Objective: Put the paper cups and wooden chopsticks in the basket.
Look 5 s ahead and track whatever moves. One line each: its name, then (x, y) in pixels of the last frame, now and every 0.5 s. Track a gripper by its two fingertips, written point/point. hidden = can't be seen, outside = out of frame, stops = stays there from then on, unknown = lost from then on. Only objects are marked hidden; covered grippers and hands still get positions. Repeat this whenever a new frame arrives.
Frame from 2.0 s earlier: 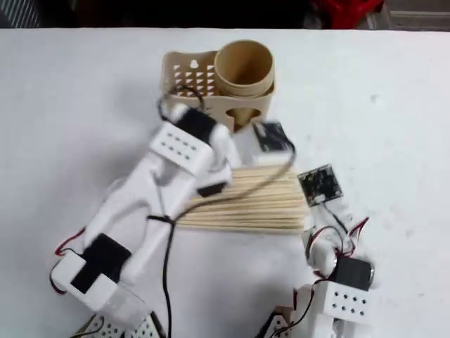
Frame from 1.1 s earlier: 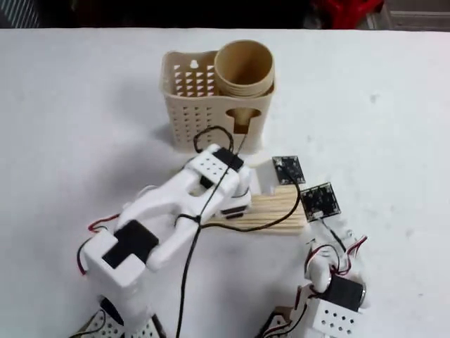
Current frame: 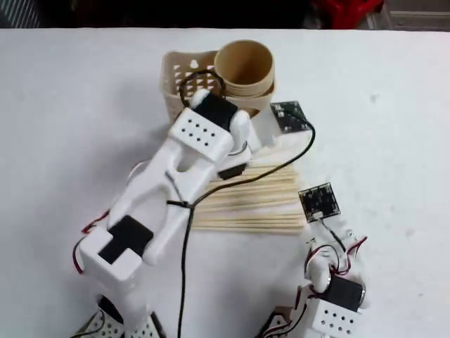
wooden chopstick: (232, 158) (218, 77) (201, 74) (185, 71) (194, 73) (210, 76) (212, 76) (212, 76) (212, 76) hidden (212, 76)
wooden chopsticks: (236, 196) (236, 196) (236, 196) (236, 196) (236, 196) (236, 196) (236, 193) (236, 189) (232, 176) (207, 95) (193, 35)
wooden chopsticks: (239, 200) (239, 200) (239, 200) (239, 200) (243, 199) (247, 199) (247, 197) stops
left gripper: (229, 155)/(231, 162) (213, 76)/(219, 82) (192, 65)/(202, 68) (170, 54)/(185, 54) (192, 106)/(205, 111) (225, 173)/(234, 186) (233, 184)/(239, 198) (235, 184)/(239, 193) (231, 173)/(234, 180) (205, 92)/(212, 97) (195, 15)/(202, 18)
right gripper: (311, 226)/(319, 223) (311, 226)/(319, 223) (309, 226)/(317, 223) (306, 225)/(315, 223) (313, 226)/(321, 224) (321, 227)/(329, 225) stops

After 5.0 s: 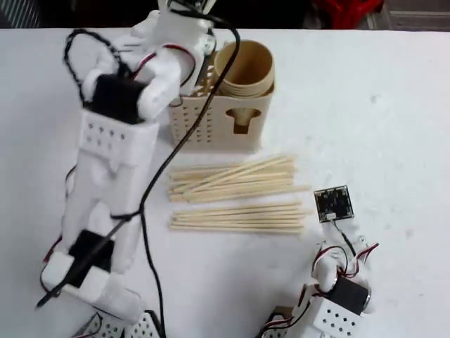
wooden chopsticks: (193, 35) (196, 42) (199, 41) (198, 56) (209, 76) stops
left gripper: (195, 15)/(202, 18) (194, 11)/(202, 12) (198, 25)/(205, 27) (186, 49)/(198, 50) (157, 62)/(180, 64) (142, 104)/(165, 110) (180, 153)/(197, 164) (219, 189)/(231, 204) (231, 187)/(239, 203) (232, 193)/(236, 201) (233, 194)/(236, 201)

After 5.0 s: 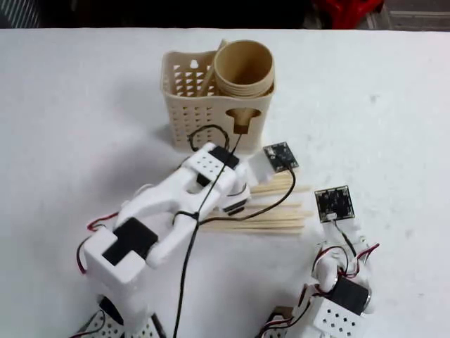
wooden chopsticks: (247, 194) (225, 184) (204, 147) (202, 68) (201, 54) (206, 69) (207, 73) stops
wooden chopsticks: (239, 211) (239, 211) (239, 211) (239, 211) (239, 211) (239, 211) (239, 211) (239, 211) (239, 211) (239, 202) (238, 183)
left gripper: (233, 194)/(236, 201) (209, 186)/(212, 193) (195, 148)/(200, 154) (200, 61)/(208, 65) (196, 26)/(207, 29) (176, 42)/(194, 47) (188, 117)/(205, 130) (221, 189)/(230, 208) (225, 195)/(231, 213) (228, 196)/(232, 208) (223, 185)/(226, 192)

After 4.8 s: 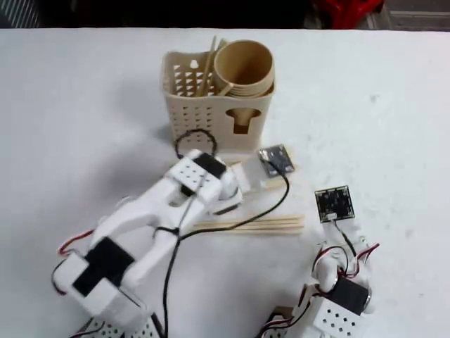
wooden chopsticks: (236, 192) (243, 169) (229, 128) (179, 60) (200, 49) (193, 49) (199, 59) (204, 69) (206, 73) stops
left gripper: (225, 190)/(228, 198) (221, 177)/(224, 183) (210, 141)/(215, 146) (181, 39)/(191, 44) (207, 25)/(217, 29) (199, 21)/(208, 25) (194, 28)/(206, 33) (188, 35)/(205, 40) (140, 69)/(160, 74) (151, 154)/(166, 166) (198, 202)/(205, 220)

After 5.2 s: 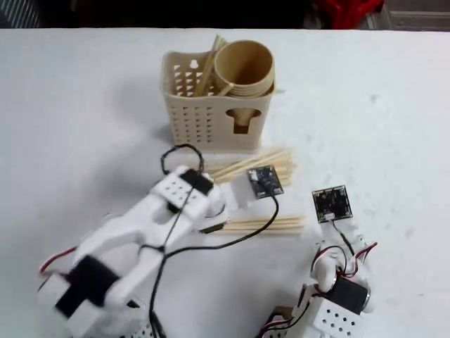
wooden chopsticks: (237, 225) (237, 225) (236, 221) (234, 212) (232, 203) (232, 201) (232, 201) (232, 201) (232, 201) (230, 196) (230, 196)
wooden chopstick: (236, 230) (236, 230) (235, 231) (235, 232) (235, 233) (235, 233) (234, 232) (232, 226) (231, 218) (229, 205) (229, 206)
left gripper: (211, 206)/(217, 225) (215, 214)/(219, 227) (215, 216)/(219, 227) (213, 211)/(217, 225) (210, 205)/(215, 223) (212, 217)/(216, 233) (212, 215)/(217, 231) (212, 213)/(216, 228) (211, 212)/(214, 225) (201, 199)/(204, 213) (204, 192)/(208, 206)

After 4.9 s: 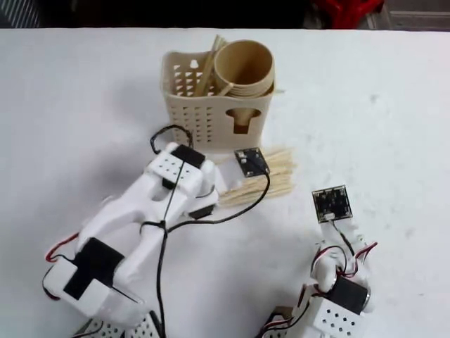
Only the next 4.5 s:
wooden chopstick: (229, 205) (231, 212) (231, 213) (231, 213) (231, 213) (231, 194) (214, 77) (186, 32) (204, 69) (206, 72)
left gripper: (199, 196)/(203, 210) (224, 176)/(229, 192) (232, 175)/(237, 190) (235, 193)/(238, 209) (238, 201)/(240, 215) (238, 189)/(240, 196) (217, 70)/(223, 76) (187, 1)/(195, 3) (186, 4)/(205, 7) (188, 81)/(208, 92)

